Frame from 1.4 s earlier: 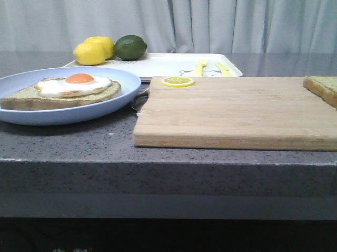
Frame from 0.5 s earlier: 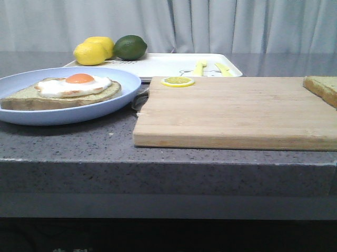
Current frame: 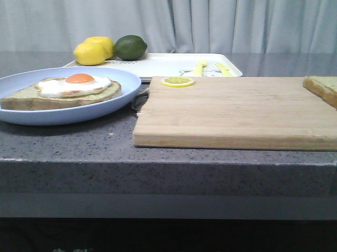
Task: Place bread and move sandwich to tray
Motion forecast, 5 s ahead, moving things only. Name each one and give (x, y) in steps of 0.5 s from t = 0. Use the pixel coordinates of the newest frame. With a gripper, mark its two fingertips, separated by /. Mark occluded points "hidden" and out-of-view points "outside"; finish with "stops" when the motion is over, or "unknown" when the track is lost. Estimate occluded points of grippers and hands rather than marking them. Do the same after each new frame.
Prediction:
plain bread slice: (326, 89) (326, 89) (326, 89) (326, 89) (326, 89) (326, 89) (326, 89) (326, 89) (326, 89) (326, 89) (315, 55)

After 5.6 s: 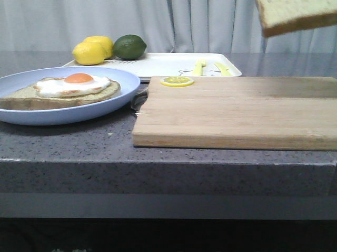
plain bread slice: (301, 13) (140, 11) (43, 30) (56, 71) (56, 74) stops
robot's left gripper: outside outside outside outside outside outside outside outside outside outside outside/(19, 94)
robot's right gripper: outside outside (106, 12)/(109, 17) (123, 57)/(126, 62) (121, 55)/(129, 67) (161, 27)/(171, 42) outside outside outside outside outside

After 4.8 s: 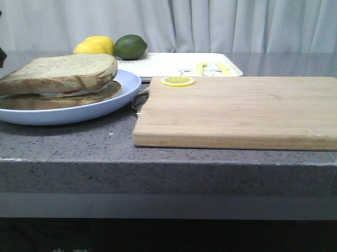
plain bread slice: (57, 75) (57, 75) (57, 75) (60, 54) (82, 17) (126, 16) (141, 32) (147, 43) (148, 48) stops
light blue plate: (61, 96) (61, 96) (61, 96) (63, 77) (85, 36) (127, 32) (141, 46) (146, 56) (148, 62) stops
toast with fried egg: (63, 93) (63, 93) (63, 93) (63, 74) (85, 33) (128, 31) (142, 47) (148, 56) (149, 59) stops
robot's left gripper: outside/(9, 76) outside/(25, 108) (19, 110)/(25, 109) (21, 71)/(22, 70) (43, 11)/(45, 10) (97, 32)/(98, 31) (124, 55)/(125, 54) (120, 56)/(121, 55) (116, 60)/(126, 52) (113, 26)/(113, 26) outside

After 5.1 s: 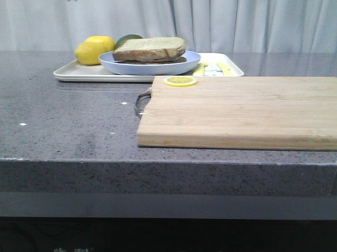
robot's left gripper: (87, 2)/(87, 2) (49, 18)/(49, 18) outside outside outside outside outside outside stops

